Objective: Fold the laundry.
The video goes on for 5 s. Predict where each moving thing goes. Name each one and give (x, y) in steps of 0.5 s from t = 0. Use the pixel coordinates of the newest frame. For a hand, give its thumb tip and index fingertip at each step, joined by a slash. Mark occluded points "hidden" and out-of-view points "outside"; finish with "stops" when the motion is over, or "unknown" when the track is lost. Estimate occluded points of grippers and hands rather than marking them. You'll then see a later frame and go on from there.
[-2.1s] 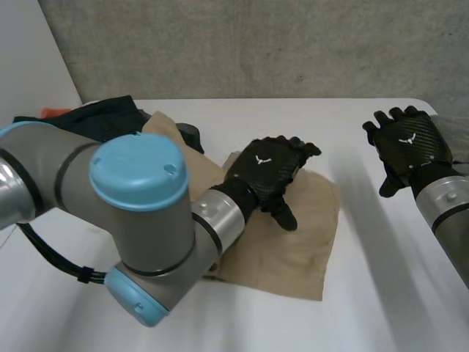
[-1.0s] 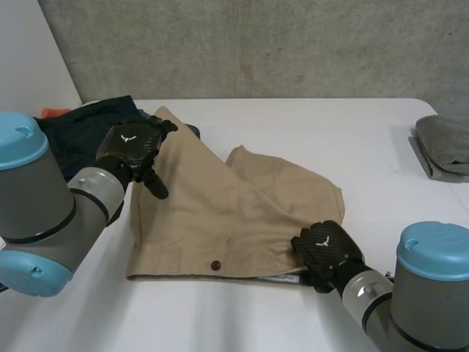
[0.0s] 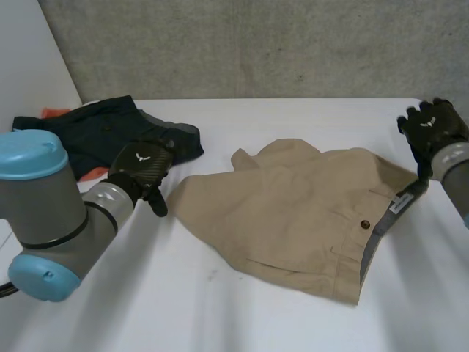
tan shorts: (293, 217) (297, 214) (293, 208) (278, 198) (256, 62) (254, 186) (263, 193) (273, 200) (276, 202) (284, 204) (291, 208)
left robot hand: (162, 213)/(173, 146) (179, 208)/(194, 168) (181, 196)/(197, 168) (161, 175)/(176, 139) (139, 11)/(150, 1) (188, 242)/(205, 208) (198, 204)/(212, 175) (208, 166)/(219, 143) (201, 164)/(213, 124) (189, 183)/(203, 125) (177, 179)/(193, 113)
right robot hand: (423, 177)/(401, 121) (361, 252)/(344, 205) (342, 256)/(326, 219) (378, 170)/(358, 144) (381, 12)/(374, 1) (336, 205)/(320, 178) (341, 193)/(326, 161) (347, 182)/(332, 145) (360, 201)/(342, 152) (378, 227)/(361, 189) (364, 190)/(348, 165)

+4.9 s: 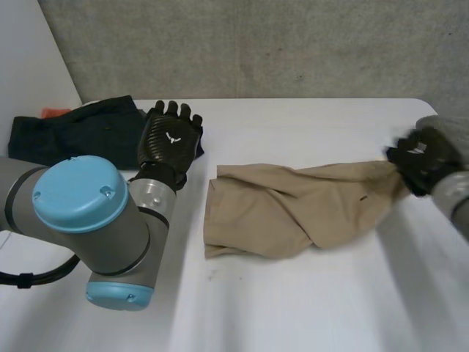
tan shorts: (300, 208) (255, 208) (255, 216) (255, 216) (255, 216) (255, 216) (252, 208) (317, 168) (398, 87) (441, 101) (448, 141)
left robot hand: (182, 182)/(198, 117) (159, 169)/(171, 95) (235, 212)/(254, 144) (214, 236)/(234, 176) (208, 175)/(246, 102) (218, 197)/(261, 126) (218, 197)/(262, 125) (219, 197)/(263, 125) (221, 193)/(265, 118) (231, 189)/(275, 111) (239, 192)/(283, 112)
right robot hand: (405, 179)/(390, 155) (203, 235)/(182, 205) (301, 199)/(286, 140) (302, 221)/(285, 166) (311, 221)/(289, 153) (273, 266)/(246, 205) (264, 232)/(245, 183) (335, 176)/(320, 141) outside outside outside

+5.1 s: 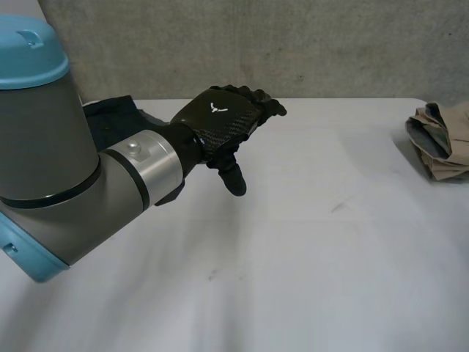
dark navy shorts: (99, 142) (99, 142) (99, 142) (100, 142) (140, 162) (244, 230) (234, 227) (235, 221) (237, 140) (238, 87) (238, 176)
left robot hand: (240, 193)/(284, 113) (234, 200)/(279, 120) (157, 135)/(178, 64) (115, 166)/(133, 128) (173, 162)/(186, 134) (239, 223)/(266, 171) (157, 197)/(177, 145) (162, 189)/(179, 160) (169, 161)/(178, 139) outside (172, 237)/(185, 199)
right robot hand: outside outside outside (334, 224)/(308, 160) (346, 220)/(324, 155) (351, 186)/(333, 123) (317, 180)/(297, 124) (297, 177)/(284, 140) (296, 161)/(286, 144) outside (322, 215)/(310, 187)

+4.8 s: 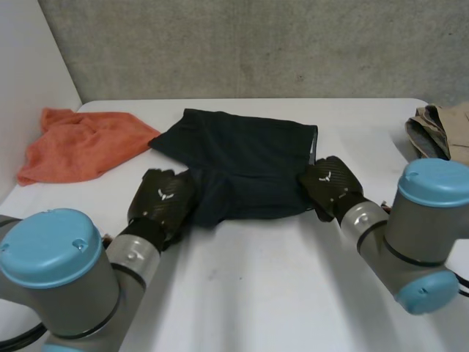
dark navy shorts: (238, 167) (239, 188) (251, 236) (262, 230) (264, 226) (266, 209) (269, 188) (274, 185) (279, 187) (281, 191) (279, 199)
left robot hand: (181, 226)/(195, 188) (160, 253)/(171, 216) (133, 302)/(151, 267) (178, 221)/(190, 195) (188, 200)/(198, 177) (198, 172)/(207, 148) (211, 135)/(220, 110) (204, 146)/(216, 110) (191, 169)/(207, 119) (184, 176)/(201, 113) (183, 157)/(196, 85)
right robot hand: (315, 208)/(302, 180) (332, 227)/(321, 198) (356, 273)/(342, 254) (373, 255)/(350, 207) (347, 298)/(320, 225) (337, 253)/(318, 198) (334, 180)/(325, 153) (346, 178)/(338, 157) (361, 194)/(354, 173) (343, 199)/(333, 172) (274, 186)/(260, 148)

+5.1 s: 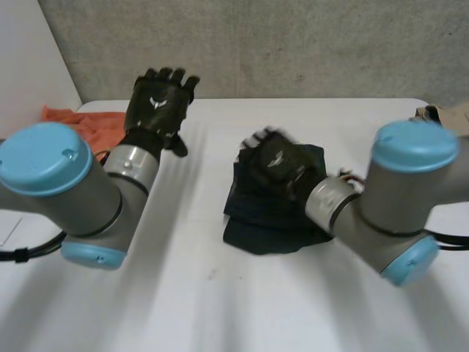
dark navy shorts: (278, 200) (278, 200) (278, 200) (278, 200) (289, 190) (307, 174) (338, 151) (421, 100) (436, 109) (434, 129) (434, 129)
left robot hand: (182, 153)/(196, 79) (218, 190)/(232, 126) (244, 217)/(263, 159) (230, 209)/(271, 134) (220, 205)/(270, 123) (213, 204)/(262, 122) (209, 202)/(256, 119) (215, 194)/(262, 107) (219, 195)/(266, 106) (216, 192)/(260, 102) (187, 160)/(218, 71)
right robot hand: (260, 183)/(245, 144) (298, 200)/(281, 155) (325, 218)/(307, 167) (304, 242)/(286, 186) (307, 229)/(290, 177) (327, 192)/(311, 151) (343, 163)/(328, 129) outside outside outside (463, 79)/(435, 37)

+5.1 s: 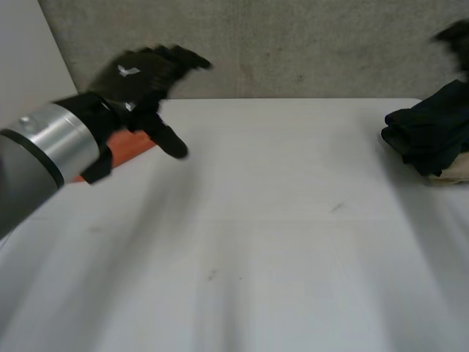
orange towel: (85, 145) (85, 145) (85, 145) (85, 145) (89, 140) (145, 167) (233, 236) (233, 236) (231, 234) (230, 232) (245, 221)
left robot hand: (182, 153)/(210, 65) (78, 166)/(93, 117) (80, 173)/(93, 134) (82, 180)/(94, 152) (82, 161)/(89, 143) (156, 159)/(168, 124) (211, 215)/(234, 145) (134, 190)/(159, 148) (137, 184)/(156, 153) (139, 178)/(152, 159) (121, 165)/(132, 147)
right robot hand: (463, 79)/(435, 37) (294, 241)/(266, 175) (299, 243)/(272, 178) (305, 246)/(278, 181) (304, 246)/(277, 181) (316, 231)/(293, 166) (335, 235)/(312, 170) (321, 308)/(286, 241) (311, 292)/(284, 242) (302, 276)/(283, 243) (340, 201)/(325, 169)

